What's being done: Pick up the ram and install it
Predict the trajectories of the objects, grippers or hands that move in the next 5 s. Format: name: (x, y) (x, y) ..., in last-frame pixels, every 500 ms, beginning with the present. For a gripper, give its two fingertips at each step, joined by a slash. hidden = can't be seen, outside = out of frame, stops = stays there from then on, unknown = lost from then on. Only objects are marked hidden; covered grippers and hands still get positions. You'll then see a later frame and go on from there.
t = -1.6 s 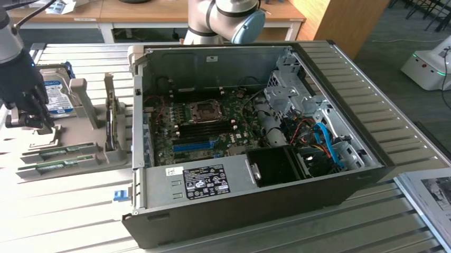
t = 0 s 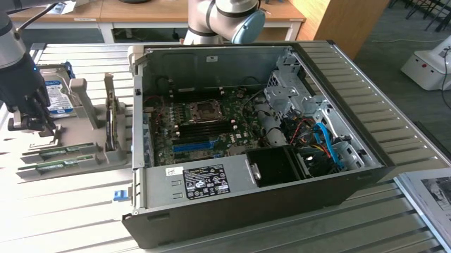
black robot gripper: (47, 136)/(49, 129) (46, 138)/(48, 132) (46, 140)/(47, 134) (45, 142)/(47, 136) (44, 145)/(46, 138) (43, 147)/(45, 141) (43, 149)/(44, 143) (42, 151)/(44, 145) stops

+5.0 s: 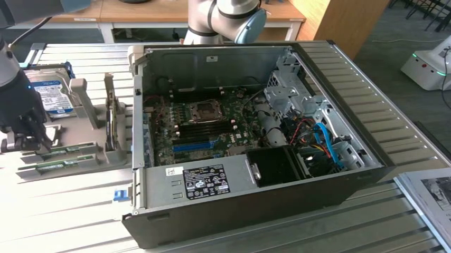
black robot gripper: (43, 153)/(44, 147) (45, 155)/(46, 148) (46, 156)/(48, 149) (47, 157)/(49, 151) (49, 158)/(50, 152) (50, 159)/(51, 153) (50, 160)/(52, 153) (51, 160)/(52, 154) (53, 160)/(55, 154) (56, 160)/(58, 154) (60, 159)/(61, 153)

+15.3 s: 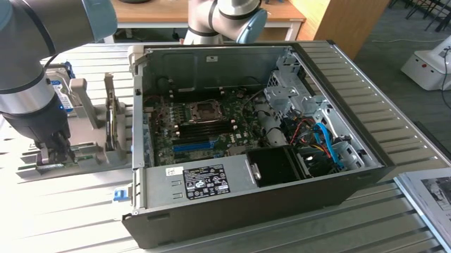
green RAM stick: (56, 164) (56, 164) (56, 163) (54, 161) (53, 159) (52, 157) (50, 155) (48, 153) (47, 151) (45, 149) (43, 146)
black robot gripper: (69, 163)/(70, 160) (69, 163)/(69, 160) (68, 161)/(68, 158) (66, 160)/(67, 157) (65, 158)/(65, 155) (63, 156)/(64, 153) (61, 153)/(62, 151) (60, 151)/(60, 148) (58, 149)/(58, 146) (56, 147)/(57, 144) (54, 144)/(54, 141)

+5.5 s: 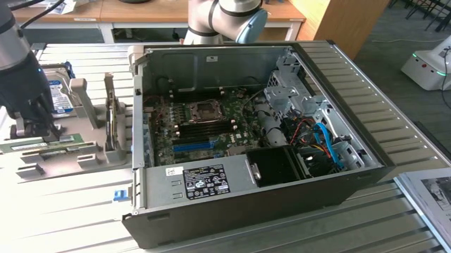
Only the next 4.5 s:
green RAM stick: (40, 143) (38, 140) (35, 136) (33, 133) (31, 130) (28, 126) (25, 123) (21, 119) (18, 115) (16, 112)
black robot gripper: (51, 141)/(52, 138) (49, 137)/(50, 135) (47, 134)/(48, 131) (45, 131)/(45, 128) (42, 128)/(43, 125) (39, 125)/(40, 122) (37, 121)/(38, 119) (34, 117)/(35, 115) (31, 113)/(32, 111) (30, 111)/(30, 108)

